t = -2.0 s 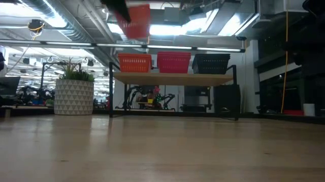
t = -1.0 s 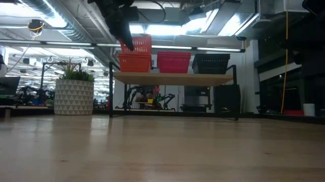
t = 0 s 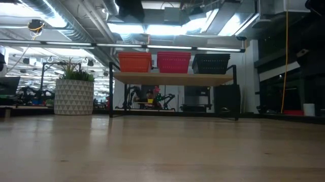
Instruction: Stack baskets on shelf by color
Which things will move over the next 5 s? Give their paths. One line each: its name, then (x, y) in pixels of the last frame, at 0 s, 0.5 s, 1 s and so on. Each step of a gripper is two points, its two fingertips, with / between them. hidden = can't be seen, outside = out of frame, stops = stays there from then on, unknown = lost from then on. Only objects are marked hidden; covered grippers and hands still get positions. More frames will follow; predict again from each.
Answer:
left gripper: (141, 20)/(127, 21) (136, 16)/(118, 15) outside (100, 11)/(90, 16) (87, 28)/(78, 32) (84, 39)/(77, 41) stops
right gripper: (289, 53)/(291, 45) (288, 51)/(290, 44) (262, 51)/(265, 41) (254, 64)/(258, 55) (252, 63)/(255, 54) (251, 63)/(255, 54) (251, 56)/(254, 48) stops

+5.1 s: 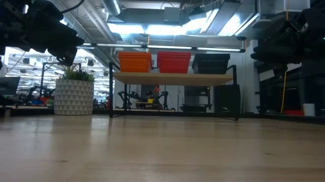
left gripper: (84, 40)/(77, 42) (84, 40)/(77, 42) (84, 40)/(77, 42) (85, 40)/(78, 42) (87, 40)/(85, 42) stops

